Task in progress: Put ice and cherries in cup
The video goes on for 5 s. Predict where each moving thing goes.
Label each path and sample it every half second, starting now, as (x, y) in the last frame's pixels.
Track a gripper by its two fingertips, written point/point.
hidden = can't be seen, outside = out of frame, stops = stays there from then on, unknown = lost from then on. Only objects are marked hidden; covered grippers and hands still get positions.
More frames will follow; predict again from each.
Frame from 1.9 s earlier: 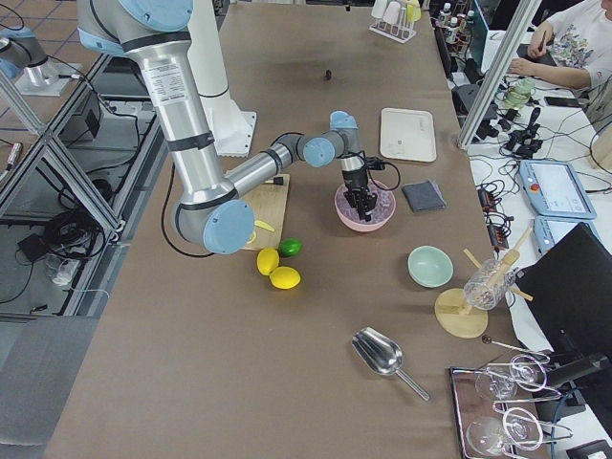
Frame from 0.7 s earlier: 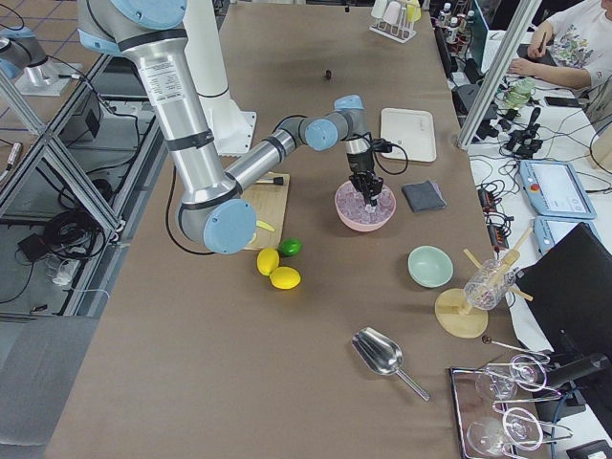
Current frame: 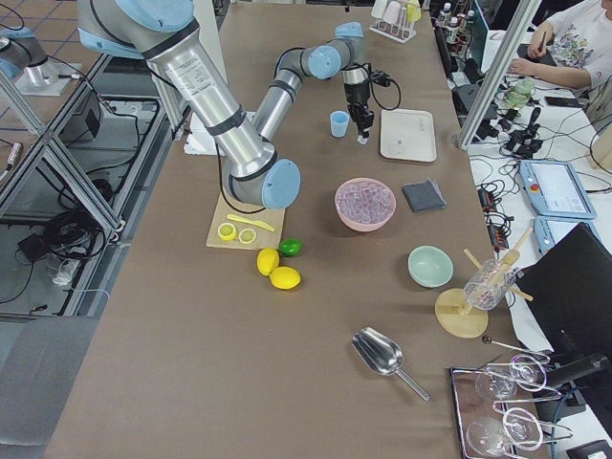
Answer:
clear ice cube: (362, 140) (356, 122) (351, 107) (346, 111) (342, 116) (339, 119) hidden hidden hidden hidden hidden
right gripper: (361, 137)/(366, 137) (356, 120)/(360, 120) (350, 105)/(354, 106) (346, 109)/(349, 110) (341, 113)/(344, 114) (343, 115)/(347, 116) (358, 115)/(362, 114) (382, 168)/(388, 166) (409, 239)/(417, 237) (424, 291)/(433, 289) (408, 296)/(417, 294)

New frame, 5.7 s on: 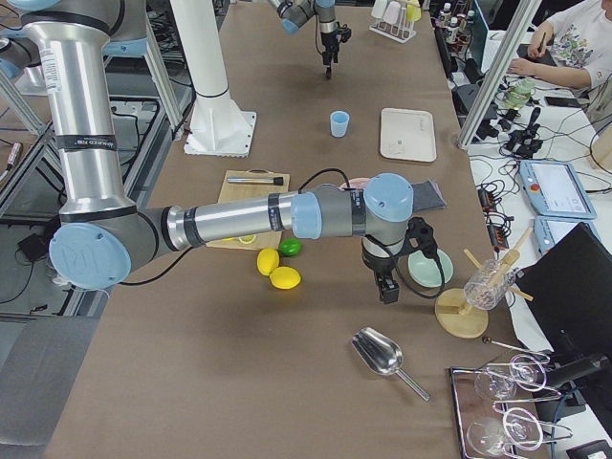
dark cherries: (328, 75) (328, 75) (328, 75) (328, 76) (334, 83) (340, 90) (341, 100) (338, 112) hidden hidden hidden
right gripper: (385, 303)/(394, 301) (384, 303)/(392, 301) (380, 305)/(389, 303) (377, 306)/(385, 305) (375, 307)/(383, 305) (373, 308)/(381, 306) (371, 309)/(380, 307) (369, 310)/(378, 309) stops
left gripper: (328, 73)/(335, 63) (327, 74)/(332, 67) (327, 74)/(331, 69) (327, 74)/(330, 71) (334, 79)/(337, 76) (341, 85)/(344, 82) (342, 93)/(345, 91) (339, 105)/(342, 102) (345, 97)/(348, 92) (357, 78)/(361, 71) (368, 59)/(373, 50)

